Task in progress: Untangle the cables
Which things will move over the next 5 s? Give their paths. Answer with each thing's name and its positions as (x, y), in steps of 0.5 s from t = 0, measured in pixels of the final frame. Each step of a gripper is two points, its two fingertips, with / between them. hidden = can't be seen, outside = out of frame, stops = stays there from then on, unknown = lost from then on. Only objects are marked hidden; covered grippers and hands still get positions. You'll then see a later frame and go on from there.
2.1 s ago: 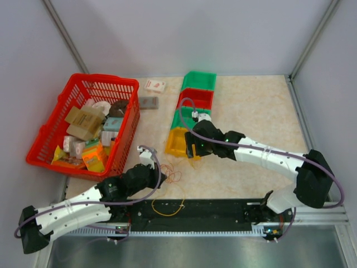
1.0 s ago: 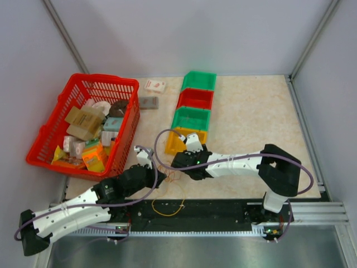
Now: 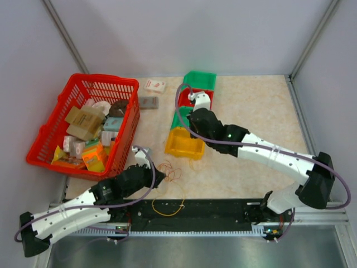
thin red cable: (169, 172) (168, 173) (167, 173) (167, 173) (167, 173) (167, 173) (167, 173) (168, 173) (169, 174) (171, 174) (177, 174)
thin yellow cable: (183, 147) (183, 148) (183, 149) (183, 149) (183, 149) (184, 145) (185, 142) stops
robot's left gripper: (165, 175)/(165, 175) (164, 175)/(164, 175) (164, 176)/(164, 176) (164, 176)/(164, 176) (164, 176)/(164, 176) (164, 176)/(164, 176) (163, 176)/(163, 176) (163, 176)/(163, 176) (164, 177)/(164, 177) (165, 177)/(165, 177) (176, 177)/(176, 177)
robot's right gripper: (191, 124)/(191, 124) (189, 136)/(190, 136) (192, 155)/(210, 147) (190, 168)/(206, 161) (195, 162)/(196, 162) (190, 147)/(190, 147) (187, 137)/(188, 137) (182, 143)/(182, 143) (183, 144)/(184, 144) (180, 143)/(190, 139) (187, 174)/(196, 166)

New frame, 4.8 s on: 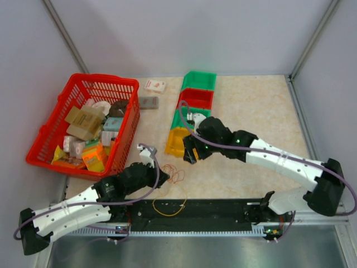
thin red cable: (173, 174) (184, 175) (197, 170) (205, 159) (219, 142) (233, 125) (217, 109) (198, 98) (196, 99) stops
long yellow cable: (170, 198) (172, 197) (175, 196) (180, 193) (185, 191) (189, 192) stops
robot's left gripper: (169, 176)/(169, 176) (184, 179)/(184, 179) (181, 173)/(190, 179) (184, 181)/(194, 187) (187, 186)/(187, 186) (180, 182)/(180, 182) (170, 175)/(176, 177) (169, 174)/(177, 177) (168, 169)/(176, 173) (166, 168)/(174, 172) (160, 164)/(169, 167)
robot's right gripper: (185, 159)/(196, 151) (188, 184)/(195, 176) (198, 173)/(199, 172) (203, 160)/(203, 160) (220, 134)/(220, 133) (236, 114)/(236, 114) (216, 106)/(216, 106) (200, 92)/(200, 92) (193, 97)/(196, 96) (198, 112)/(210, 108) (195, 185)/(207, 174)

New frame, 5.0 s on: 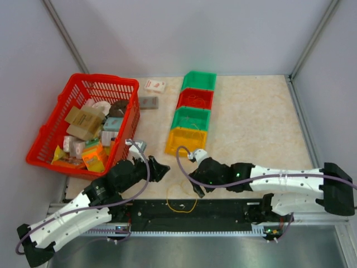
long yellow cable: (190, 193) (190, 192) (190, 191) (190, 190) (189, 155) (189, 132) (192, 119) (194, 106) (193, 110) (187, 128) (185, 134)
robot's right gripper: (195, 188)/(206, 178) (189, 193)/(201, 183) (195, 194)/(204, 187) (198, 186)/(198, 185) (193, 147)/(193, 147) (196, 126)/(196, 126) (214, 106)/(214, 106) (207, 93)/(207, 93) (202, 102)/(203, 102) (194, 135)/(194, 135) (185, 148)/(185, 148)

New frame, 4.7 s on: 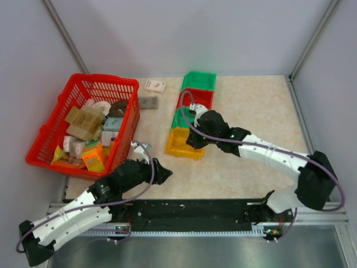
robot's left gripper: (162, 169)/(171, 172) (162, 169)/(171, 172) (163, 170)/(171, 172) (163, 171)/(172, 173) (162, 169)/(171, 171) (162, 168)/(171, 171) (162, 169)/(171, 171) (163, 170)/(172, 172) (170, 158)/(184, 161) (181, 147)/(187, 148) (181, 130)/(181, 130)
robot's right gripper: (187, 142)/(187, 142) (187, 147)/(187, 147) (184, 145)/(189, 143) (179, 135)/(189, 131) (176, 135)/(182, 134) (177, 132)/(179, 132) (180, 134)/(180, 134) (190, 144)/(190, 144) (183, 135)/(183, 135) (184, 128)/(184, 128) (192, 122)/(192, 122)

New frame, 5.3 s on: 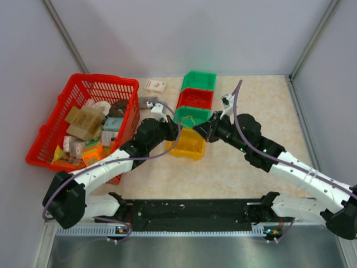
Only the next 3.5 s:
long yellow cable: (189, 131) (189, 137) stops
robot's left gripper: (181, 126)/(181, 126) (182, 132)/(182, 132) (179, 143)/(188, 145) (173, 144)/(183, 148) (165, 144)/(175, 149) (162, 148)/(172, 152) stops
robot's right gripper: (194, 127)/(194, 126) (199, 141)/(199, 141) (200, 141)/(200, 141) (200, 141)/(200, 141) (196, 147)/(196, 147) (195, 145)/(195, 145) (194, 143)/(201, 141) (223, 145)/(234, 141)

